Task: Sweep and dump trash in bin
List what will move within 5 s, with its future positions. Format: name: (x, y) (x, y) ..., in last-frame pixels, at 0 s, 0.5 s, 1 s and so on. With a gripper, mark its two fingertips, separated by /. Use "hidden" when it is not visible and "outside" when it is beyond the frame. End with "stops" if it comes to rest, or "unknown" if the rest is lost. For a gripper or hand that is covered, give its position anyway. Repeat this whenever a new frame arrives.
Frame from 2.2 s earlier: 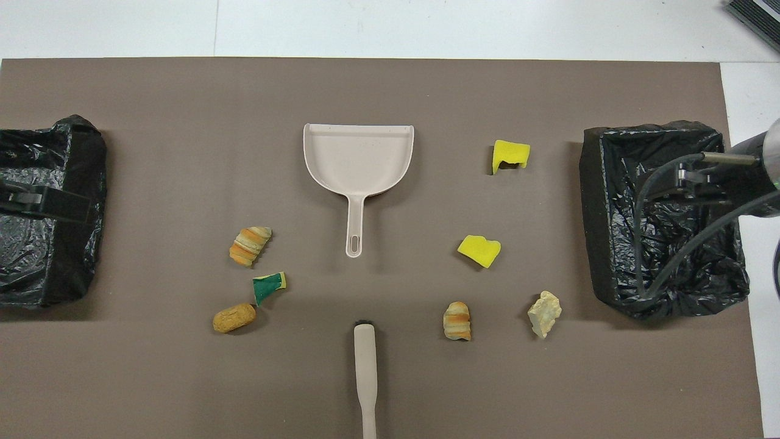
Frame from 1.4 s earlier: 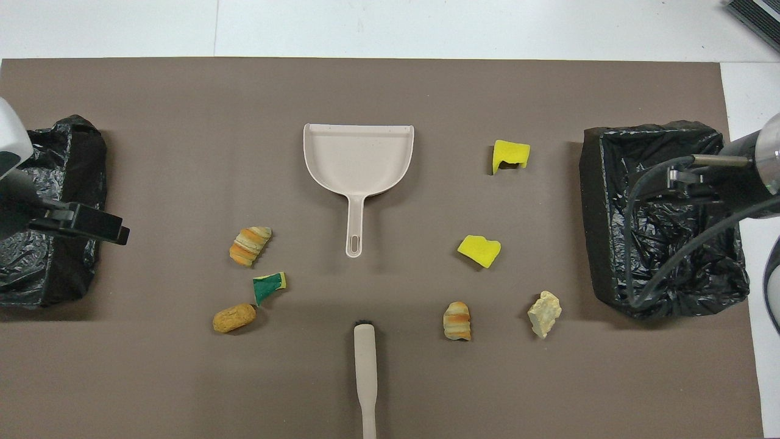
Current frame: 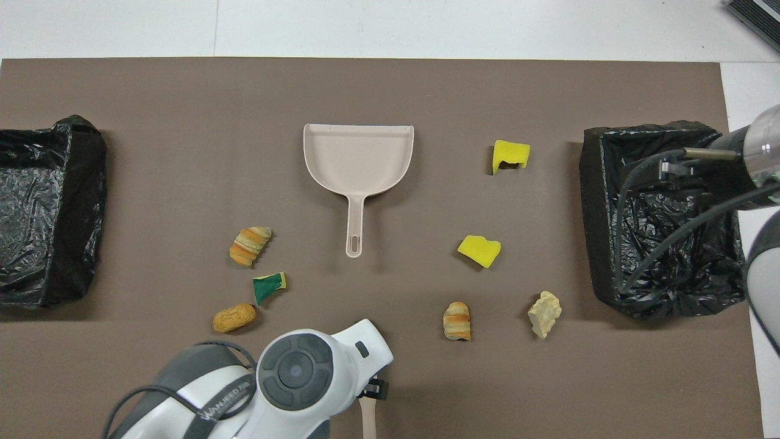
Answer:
beige dustpan: (358, 171) (358, 171) (358, 171) (358, 171) (358, 171) (358, 171) (358, 169) (361, 162) (367, 155) (364, 175) (372, 204)
beige hand brush: (366, 390) (366, 390) (370, 394) (368, 402) (343, 409) (301, 393) (253, 352) (208, 310) (191, 293) (210, 301) (205, 307)
striped croissant piece: (250, 245) (250, 245) (250, 245) (250, 245) (250, 245) (250, 245) (250, 245) (250, 245) (250, 245) (270, 249) (285, 252)
robot's left gripper: (369, 386)/(319, 376) (394, 426)/(346, 418) (382, 431)/(363, 429) (376, 430)/(362, 429) outside (305, 432)/(291, 432) (261, 386)/(246, 387) (205, 333)/(190, 333) (183, 323)/(170, 321) (190, 329)/(178, 324) (201, 333)/(192, 325)
robot's right gripper: (693, 196)/(623, 189) (549, 184)/(489, 176) (442, 188)/(388, 181) (388, 199)/(340, 195) (369, 213)/(324, 211) (374, 230)/(335, 229) (364, 228)/(346, 227) (367, 219)/(351, 218) (399, 218)/(383, 224) (427, 211)/(416, 223) (438, 220)/(433, 236)

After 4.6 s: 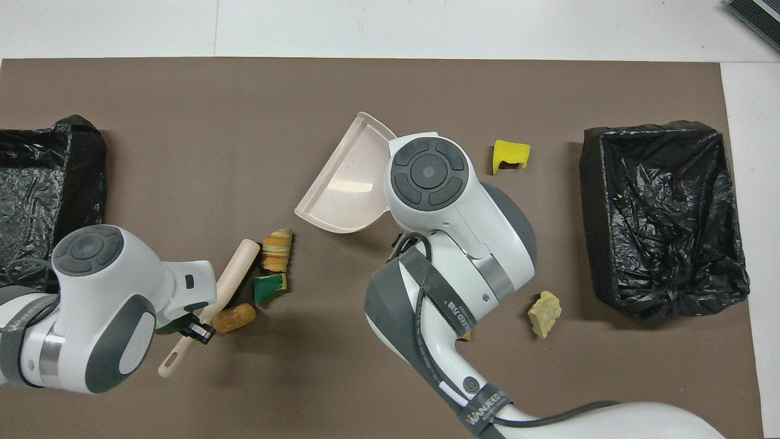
beige dustpan: (362, 182) (375, 212) (386, 238) (388, 250) stops
beige hand brush: (216, 304) (202, 309) (194, 323) (210, 359) (252, 343) (283, 320) (328, 307) (330, 296) (277, 275) (285, 262) (311, 274)
striped croissant piece: (277, 250) (288, 252) (296, 254) (296, 254) (299, 252) (309, 245) (329, 237) (331, 225) (317, 211) (321, 209) (350, 225)
green and yellow sponge piece: (269, 287) (276, 291) (280, 294) (280, 294) (287, 291) (319, 273) (353, 259) (371, 250) (376, 249) (379, 252) (387, 257)
brown oval nugget: (234, 318) (238, 322) (240, 324) (241, 324) (257, 315) (299, 292) (344, 284) (365, 278) (367, 276) (371, 279) (372, 281)
robot's left gripper: (198, 332)/(187, 326) (196, 328)/(186, 321) (189, 350)/(174, 351) (221, 376)/(207, 384) (270, 362)/(258, 370) (294, 341)/(281, 346) (343, 339)/(331, 342) (347, 327)/(334, 329) (281, 299)/(268, 303) (285, 287)/(272, 288) (315, 309)/(303, 306)
robot's right gripper: (428, 214)/(419, 228) (441, 217)/(438, 234) (452, 221)/(454, 237) (451, 225)/(454, 240) (455, 228)/(458, 243) (446, 236)/(447, 251) (446, 236)/(446, 252) (448, 234)/(448, 250) (456, 238)/(455, 253) stops

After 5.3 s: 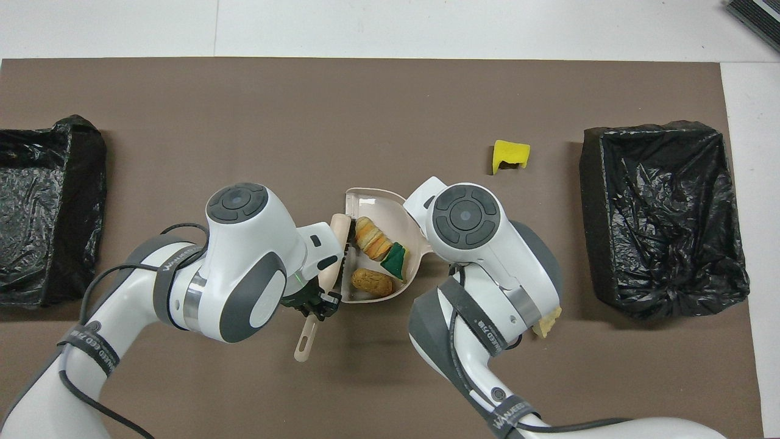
beige dustpan: (388, 246) (397, 243) (419, 226) (451, 212) (511, 200) (573, 188) (665, 212) (726, 232) (713, 215) (722, 209) (741, 206)
beige hand brush: (325, 284) (280, 258) (293, 304) (331, 351) (336, 355) stops
striped croissant piece: (370, 237) (378, 235) (397, 220) (428, 205) (486, 194) (545, 184) (632, 208) (696, 231) (667, 216) (632, 219) (617, 229)
green and yellow sponge piece: (394, 260) (405, 255) (425, 239) (456, 227) (514, 219) (573, 210) (666, 231) (733, 252) (710, 235) (689, 229) (675, 229)
brown oval nugget: (372, 282) (384, 279) (403, 264) (432, 253) (488, 243) (546, 232) (639, 257) (702, 280) (661, 260) (630, 262) (628, 271)
robot's left gripper: (321, 312)/(309, 309) (287, 286)/(274, 287) (301, 330)/(288, 331) (343, 380)/(330, 382) (348, 385)/(335, 387) (349, 349)/(304, 357) (303, 271)/(256, 277) (206, 213)/(152, 218) (128, 201)/(68, 205) (89, 198)/(25, 203) (88, 200)/(22, 203)
robot's right gripper: (457, 237)/(457, 253) (466, 226)/(467, 241) (491, 210)/(493, 226) (530, 199)/(531, 217) (576, 188)/(575, 206) (659, 185)/(658, 204) (759, 199)/(761, 218) outside outside outside outside

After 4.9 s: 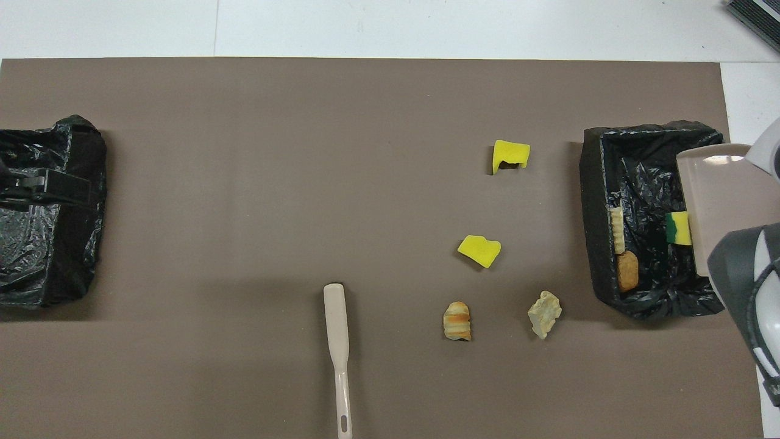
beige dustpan: (740, 207) (745, 198) (745, 179) (659, 152) (570, 127) (485, 121) (410, 141) (348, 160) (342, 176) stops
green and yellow sponge piece: (679, 228) (657, 233) (657, 233) (657, 233) (657, 233) hidden hidden (657, 233) stops
robot's left gripper: (88, 200)/(23, 202) (90, 203)/(24, 205) (87, 203)/(21, 205) (87, 204)/(21, 205) (87, 203)/(20, 205) (86, 203)/(19, 205) (86, 204)/(20, 206) (86, 204)/(20, 206) (89, 207)/(23, 209) (93, 207)/(28, 208) (119, 195)/(58, 195)
robot's right gripper: outside outside outside (758, 166)/(748, 188) (643, 181)/(625, 194) (498, 190)/(480, 194) (413, 198)/(396, 199) (352, 223)/(336, 224) (347, 231)/(332, 232) (350, 236)/(335, 236) (375, 215)/(329, 219)

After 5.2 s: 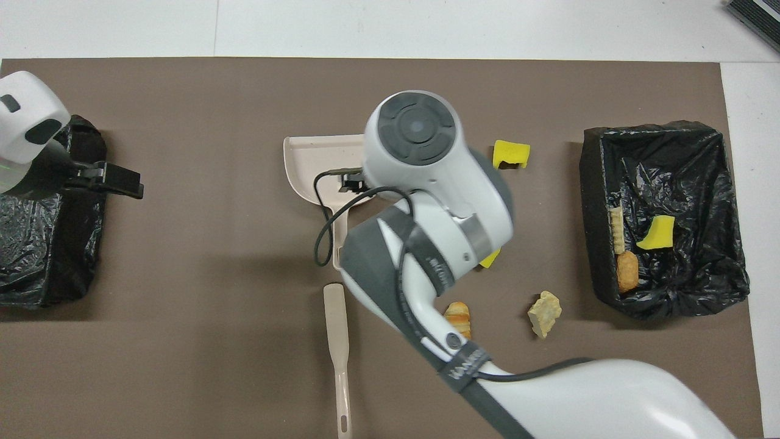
beige dustpan: (340, 180) (340, 180) (340, 180) (340, 180) (340, 180) (340, 181) (328, 174) (275, 140) (229, 122) (225, 125) (221, 150)
robot's left gripper: (136, 190)/(77, 189) (246, 183)/(197, 180) (339, 202)/(291, 203) (361, 229)/(319, 229) (356, 232)/(323, 233) (351, 233)/(330, 234) (341, 226)/(325, 227) (277, 191)/(262, 192) (203, 176)/(188, 173) (175, 172)/(164, 162) (150, 185)/(144, 172)
robot's right gripper: (412, 187)/(361, 188) (571, 160)/(512, 148) (695, 188)/(623, 178) (702, 202)/(630, 194) (699, 203)/(627, 196) (694, 204)/(623, 197) (665, 233)/(594, 230) (575, 278)/(510, 277) (429, 355)/(377, 352) (373, 379)/(329, 380) (366, 388)/(327, 391)

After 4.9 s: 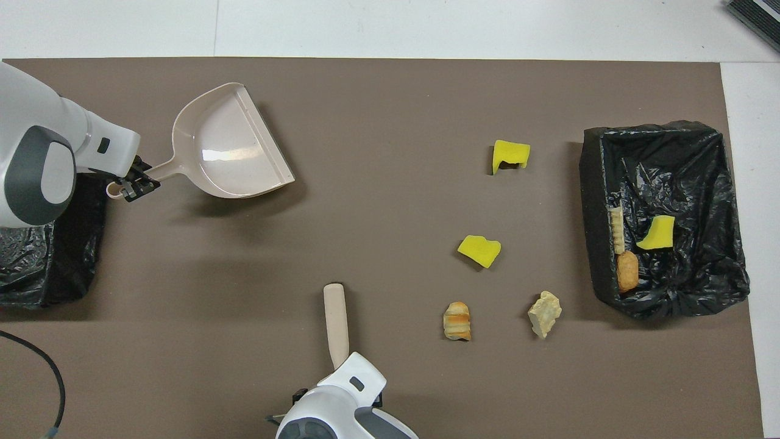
beige dustpan: (222, 148) (219, 163) (221, 174) (249, 191) (301, 227) (327, 261) (343, 280) (345, 287) (340, 271) (340, 235) (349, 237)
beige hand brush: (339, 357) (342, 357) (350, 355) (401, 344) (479, 356) (540, 364) (527, 334) (484, 301) (475, 289) (499, 266) (501, 273)
yellow sponge piece: (479, 250) (479, 250) (479, 250) (479, 250) (479, 250) (479, 250) (479, 250) (457, 234) (442, 229) stops
pale crumpled lump: (544, 313) (544, 313) (544, 313) (544, 313) (544, 313) (542, 312) (530, 293) (484, 256) (464, 250) stops
robot's left gripper: (151, 183)/(145, 170) (143, 191)/(139, 177) (144, 196)/(141, 181) (169, 202)/(168, 187) (233, 231)/(233, 216) (256, 273)/(255, 257) (273, 296)/(272, 280) (278, 307)/(277, 291) (271, 294)/(268, 278) (272, 254)/(269, 239) (280, 255)/(277, 240)
robot's right gripper: (365, 386)/(326, 389) (358, 393)/(336, 395) (353, 393)/(340, 392) (395, 383)/(382, 378) (467, 398)/(454, 389) (532, 401)/(520, 392) (514, 369)/(503, 361) (470, 326)/(459, 318) (475, 327)/(461, 323) (509, 294)/(495, 293) (513, 302)/(499, 302)

